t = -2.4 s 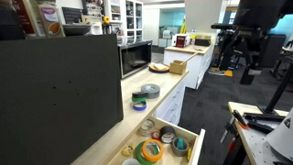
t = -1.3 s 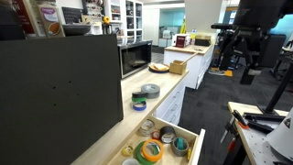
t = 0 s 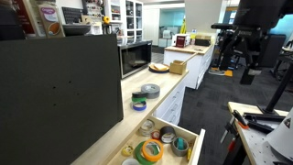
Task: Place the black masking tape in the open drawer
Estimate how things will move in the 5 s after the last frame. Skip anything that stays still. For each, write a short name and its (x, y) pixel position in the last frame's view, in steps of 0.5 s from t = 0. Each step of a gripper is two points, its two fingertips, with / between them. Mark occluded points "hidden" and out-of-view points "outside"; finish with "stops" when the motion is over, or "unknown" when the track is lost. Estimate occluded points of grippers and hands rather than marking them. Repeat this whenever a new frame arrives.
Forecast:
gripper: (222, 70)/(242, 83) (222, 70)/(242, 83) (222, 70)/(242, 83) (222, 70)/(242, 83) (222, 70)/(242, 83) (222, 70)/(242, 83) (222, 70)/(242, 83) (222, 70)/(242, 83) (208, 71)/(219, 83) (184, 76)/(186, 88) (169, 80)/(168, 90)

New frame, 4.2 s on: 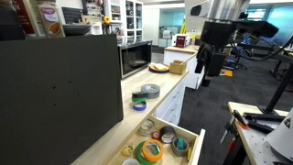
gripper: (197, 73)/(203, 85) (178, 78)/(178, 89) (165, 80)/(162, 90) (164, 80)/(161, 90) (164, 80)/(160, 90) (160, 82)/(154, 91) (152, 85)/(147, 93) (147, 87)/(143, 96) (143, 92)/(142, 100) (142, 96)/(141, 101) (142, 97)/(142, 98)

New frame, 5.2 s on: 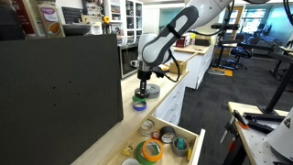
black masking tape roll: (142, 94) (141, 87) (146, 84) (159, 93) (170, 105) (171, 115) (170, 124) (167, 135) (163, 141) (160, 145) (157, 149)
gripper: (142, 97)/(142, 98) (140, 90)/(140, 91) (144, 87)/(144, 88) (158, 96)/(158, 98) (170, 111)/(170, 113) (171, 122)/(172, 123) (171, 131)/(171, 133) (168, 141)/(168, 143) (161, 150)/(161, 152) (154, 149)/(155, 156) (148, 137)/(148, 150)

